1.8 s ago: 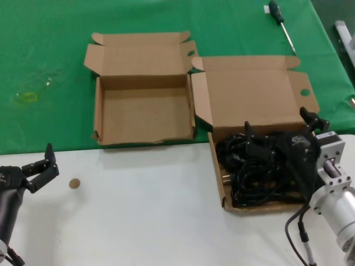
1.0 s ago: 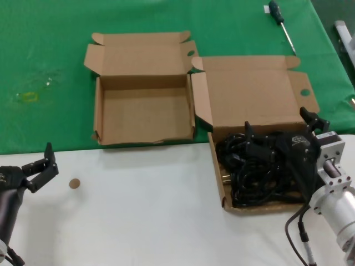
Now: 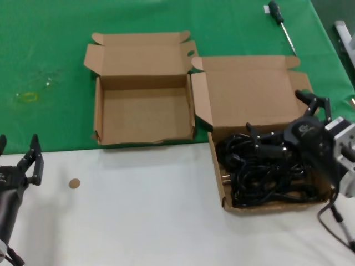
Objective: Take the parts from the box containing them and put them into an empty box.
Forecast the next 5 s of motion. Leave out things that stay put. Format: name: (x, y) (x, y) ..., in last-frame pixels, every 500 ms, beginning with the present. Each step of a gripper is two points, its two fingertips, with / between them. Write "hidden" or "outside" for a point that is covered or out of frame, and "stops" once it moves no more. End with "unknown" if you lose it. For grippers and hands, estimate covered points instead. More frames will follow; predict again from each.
black bundled power cord: (266, 173) (266, 173) (266, 173) (266, 173) (266, 173) (266, 171) (266, 166) (270, 158) (224, 131) (178, 104) (150, 101)
robot's left gripper: (3, 141)/(38, 139) (15, 138)/(27, 137) (19, 138)/(24, 137) stops
robot's right gripper: (251, 126)/(297, 95) (253, 142)/(280, 90) (276, 180)/(268, 121) (297, 172)/(277, 121) (290, 178)/(270, 133) (281, 175)/(266, 141) (277, 169)/(270, 154) (278, 160)/(275, 153) (256, 121)/(254, 113) (191, 105)/(191, 97) (144, 103)/(143, 95)

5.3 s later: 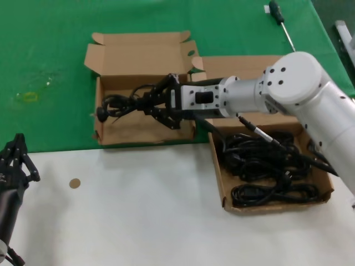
black bundled power cord: (136, 103) (146, 103) (146, 108) stops
robot's left gripper: (19, 138)/(24, 137) (19, 138)/(24, 137) (19, 138)/(24, 137) (19, 138)/(24, 137) (19, 138)/(24, 137) (12, 139)/(30, 138) (0, 142)/(40, 140) outside/(47, 142) outside/(50, 144) stops
robot's right gripper: (143, 108)/(143, 100) (151, 106)/(151, 99) (144, 108)/(144, 97) (148, 118)/(147, 90) (151, 124)/(151, 81) (151, 128)/(164, 77) (161, 126)/(188, 80) (183, 123)/(222, 88) (216, 124)/(264, 100) (248, 126)/(301, 113) (249, 126)/(302, 113)

